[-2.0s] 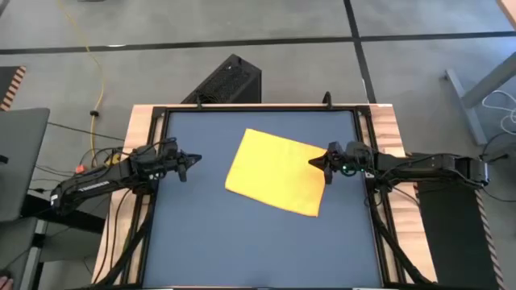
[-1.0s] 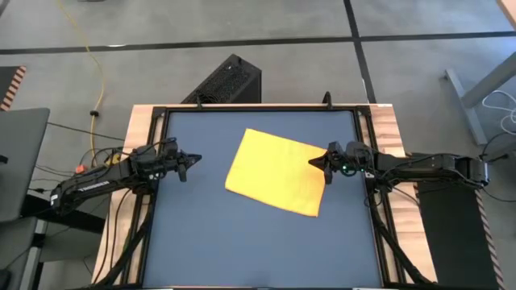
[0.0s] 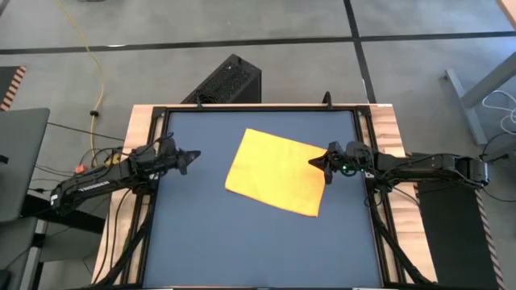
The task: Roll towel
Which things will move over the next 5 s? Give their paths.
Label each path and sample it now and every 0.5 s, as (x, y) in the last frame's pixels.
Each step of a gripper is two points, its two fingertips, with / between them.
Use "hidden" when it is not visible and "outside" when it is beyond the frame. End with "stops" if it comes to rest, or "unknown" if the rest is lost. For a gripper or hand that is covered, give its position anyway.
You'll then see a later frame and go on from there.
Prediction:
yellow towel: (279, 172) (279, 172) (279, 172) (279, 172) (279, 172) (279, 172) (279, 172) (279, 172) (277, 175) (276, 177) (272, 184)
robot's left gripper: (201, 152)/(201, 152) (202, 153)/(202, 153) (219, 163)/(219, 163) (239, 183)/(239, 183) (233, 183)/(232, 188) (229, 185)/(227, 194) (228, 181)/(226, 190) (231, 185)/(229, 193) (229, 189)/(229, 189) (227, 203)/(227, 203) (220, 221)/(220, 221)
robot's right gripper: (308, 162)/(308, 161) (308, 162)/(308, 161) (306, 153)/(306, 153) (311, 187)/(311, 183) (319, 218)/(315, 208) (315, 223)/(312, 213) (312, 222)/(310, 213) (312, 221)/(311, 213) (314, 220)/(313, 212) (312, 216)/(312, 216) (315, 229)/(315, 229)

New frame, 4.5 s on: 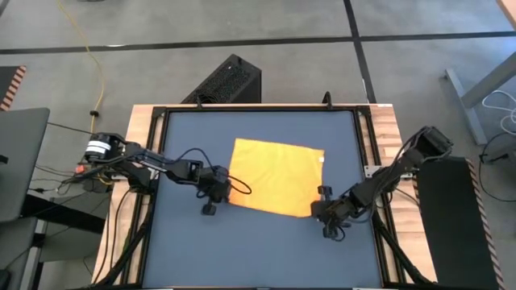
yellow towel: (276, 177) (272, 184) (269, 191) (268, 191) (268, 188) (268, 188) (268, 188) (268, 188) (268, 189) (266, 192) (262, 188)
robot's left gripper: (227, 203)/(227, 203) (220, 221)/(220, 221) (228, 200)/(228, 200) (231, 179)/(231, 179) (231, 178)/(231, 178) (232, 170)/(233, 173) (224, 158)/(225, 163) (233, 190)/(233, 191) (232, 196)/(232, 196) (222, 179)/(222, 179) (226, 143)/(226, 143)
robot's right gripper: (312, 216)/(312, 216) (315, 229)/(315, 229) (307, 200)/(307, 200) (311, 182)/(311, 182) (314, 174)/(314, 174) (312, 177)/(316, 171) (311, 177)/(314, 169) (305, 180)/(305, 179) (308, 182)/(308, 182) (308, 202)/(308, 202) (292, 190)/(292, 190)

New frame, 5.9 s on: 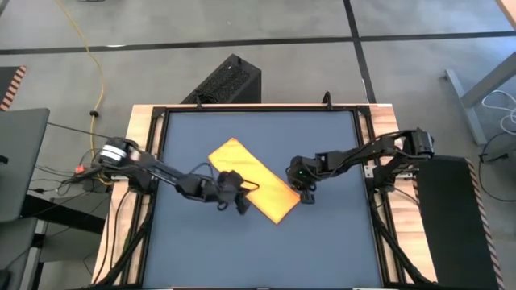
yellow towel: (255, 180) (244, 187) (235, 192) stops
robot's left gripper: (251, 189)/(251, 189) (239, 201)/(239, 201) (227, 202)/(227, 202) (221, 221)/(221, 224) (216, 238)/(216, 247) (222, 234)/(222, 244) (227, 235)/(227, 244) (234, 226)/(234, 235) (238, 228)/(238, 238) (230, 239)/(231, 248) (227, 237)/(226, 243)
robot's right gripper: (293, 193)/(292, 192) (288, 216)/(288, 215) (268, 236)/(268, 236) (267, 240)/(262, 232) (256, 239)/(251, 231) (256, 238)/(251, 230) (254, 232)/(252, 228) (255, 230)/(255, 230) stops

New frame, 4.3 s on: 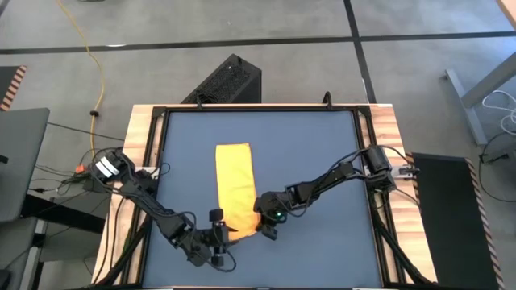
yellow towel: (237, 193) (237, 193) (237, 193) (237, 193) (233, 202) (238, 206) stops
robot's left gripper: (238, 233)/(238, 242) (223, 240)/(223, 247) (229, 234)/(226, 239) (227, 236)/(224, 240) (230, 253)/(230, 253) (232, 255)/(232, 255) stops
robot's right gripper: (257, 231)/(257, 231) (258, 233)/(258, 233) (256, 231)/(257, 231) (257, 231)/(257, 231) (258, 231)/(258, 231) (271, 241)/(271, 241) (270, 240)/(271, 238) (279, 239)/(275, 233) (273, 254)/(263, 247) (268, 247)/(262, 240) (270, 241)/(270, 241)

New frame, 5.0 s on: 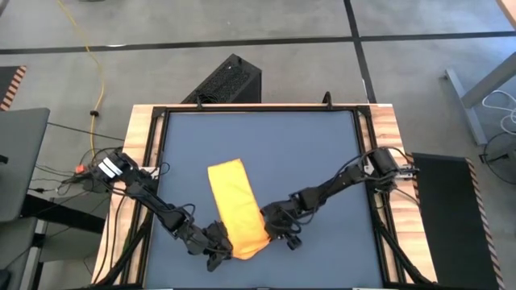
robot's left gripper: (232, 255)/(232, 258) (239, 240)/(239, 248) (257, 245)/(255, 255) (251, 244)/(251, 252) (246, 251)/(246, 251) stops
robot's right gripper: (270, 241)/(270, 241) (270, 232)/(270, 232) (272, 231)/(272, 231) (274, 230)/(274, 230) (274, 231)/(273, 229) (276, 224)/(275, 222) (284, 241)/(282, 239) (278, 239)/(270, 231) (271, 237)/(263, 227) (271, 237)/(264, 228) (270, 236)/(268, 232)

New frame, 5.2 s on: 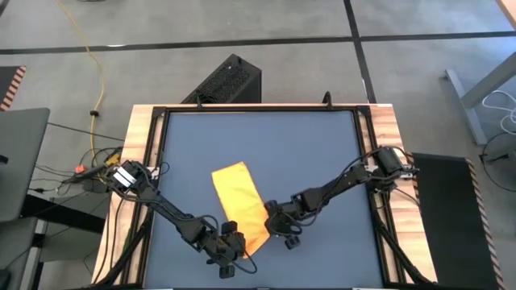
yellow towel: (241, 209) (249, 211) (252, 212) (251, 208) (250, 206) (253, 208) (254, 210) (254, 212) stops
robot's left gripper: (244, 254)/(244, 254) (242, 245)/(242, 247) (254, 252)/(253, 261) (259, 248)/(260, 257) (259, 241)/(261, 248) (261, 249)/(261, 249) (257, 257)/(257, 257) (251, 257)/(251, 257) (244, 260)/(244, 260) stops
robot's right gripper: (272, 235)/(272, 234) (280, 238)/(279, 237) (279, 236)/(279, 235) (277, 228)/(277, 227) (277, 229)/(277, 228) (278, 230)/(278, 228) (286, 235)/(286, 233) (278, 229)/(276, 225) (276, 244)/(271, 235) (275, 249)/(270, 238) (275, 249)/(275, 248)

